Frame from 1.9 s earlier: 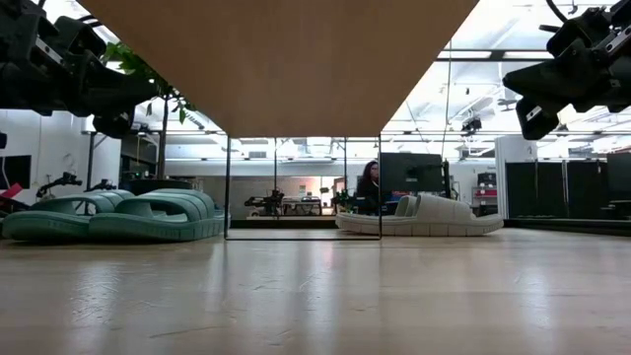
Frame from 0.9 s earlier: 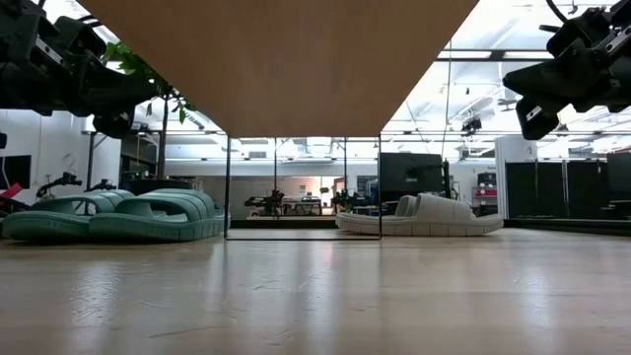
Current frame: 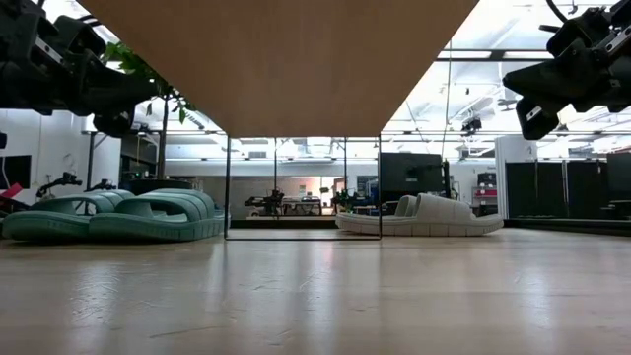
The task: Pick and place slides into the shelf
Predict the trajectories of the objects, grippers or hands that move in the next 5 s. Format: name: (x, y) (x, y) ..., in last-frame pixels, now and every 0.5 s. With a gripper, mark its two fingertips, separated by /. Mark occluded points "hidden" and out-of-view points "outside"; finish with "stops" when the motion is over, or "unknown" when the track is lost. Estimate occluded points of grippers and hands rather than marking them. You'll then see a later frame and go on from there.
robot's left gripper: (166, 96)/(166, 96) (167, 83)/(167, 83) (163, 12)/(163, 12) (188, 0)/outside outside outside (214, 3)/outside (216, 4)/outside (216, 3)/outside (217, 5)/outside (219, 9)/(219, 2)
robot's right gripper: (506, 81)/(506, 81) (506, 79)/(506, 79) (497, 31)/(497, 31) outside (419, 22)/(422, 37) (423, 69)/(435, 74) (435, 115)/(447, 130) (442, 147)/(457, 161) (431, 185)/(448, 198) (415, 199)/(430, 212) (415, 200)/(427, 211)

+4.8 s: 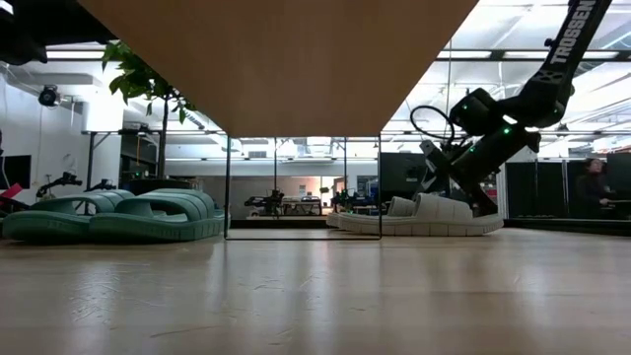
beige slide sandal: (396, 216) (396, 216) (398, 208) (405, 178) (414, 129) (420, 84) (419, 57) (417, 53) hidden hidden hidden
robot's left gripper: (219, 8)/(219, 1) (219, 9)/(219, 2) (219, 9)/(219, 2) (219, 9)/(219, 2) (219, 9)/(219, 2) (219, 11)/(219, 4) (219, 17)/(220, 10) (218, 18)/(221, 14) (215, 13)/(218, 9) stops
robot's right gripper: (414, 200)/(428, 212) (421, 205)/(424, 207) (421, 197)/(421, 198) (421, 151)/(421, 151) (440, 101)/(440, 101) (450, 55)/(450, 55) (450, 10)/(450, 10) outside outside outside (380, 8)/(380, 8)

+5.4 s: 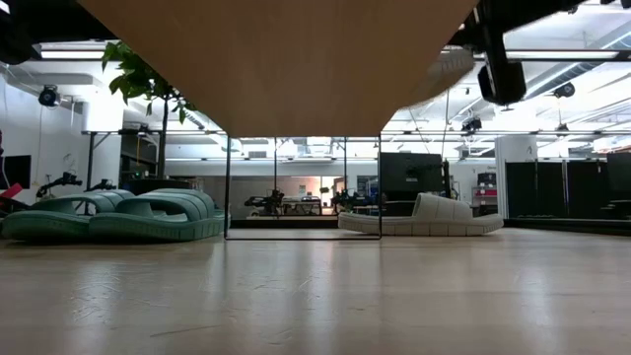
beige slide sandal: (398, 85) (391, 94) (387, 99) stops
robot's right gripper: (404, 45)/(404, 46) (401, 57)/(401, 57) (397, 60)/(397, 60) (396, 54)/(399, 67) (401, 40)/(408, 71) (425, 34)/(432, 64) (462, 58)/(471, 76) (484, 102)/(492, 109) (499, 140)/(509, 152) (493, 139)/(505, 161) (488, 150)/(501, 171)

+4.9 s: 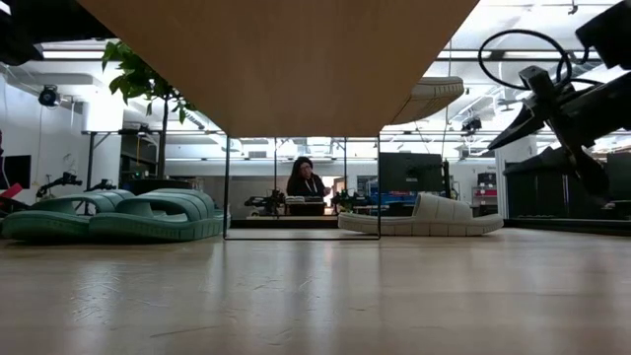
beige slide sandal: (421, 219) (421, 219) (421, 219) (421, 219) (421, 219) (421, 219) (421, 220) (435, 210) (438, 164) (439, 129) (424, 79)
robot's right gripper: (490, 149)/(503, 171) (482, 146)/(494, 168) (479, 165)/(493, 185) (466, 181)/(482, 198) (454, 198)/(471, 214) (439, 202)/(454, 217) (441, 213)/(442, 214) (450, 193)/(451, 194) (453, 140)/(453, 140) (451, 113)/(451, 113) (443, 53)/(443, 53)

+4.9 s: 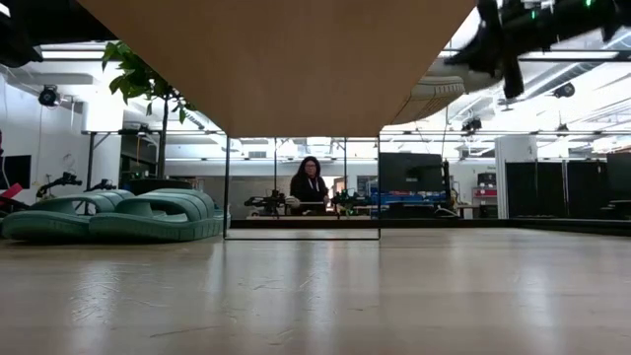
beige slide sandal: (426, 85) (417, 55) hidden hidden hidden hidden hidden (405, 48) (401, 51) (397, 54) (394, 57)
robot's right gripper: (445, 64)/(445, 64) (446, 12)/(446, 12) outside outside outside outside outside outside (404, 14)/(404, 14) (400, 17)/(401, 19) (397, 2)/(406, 23)

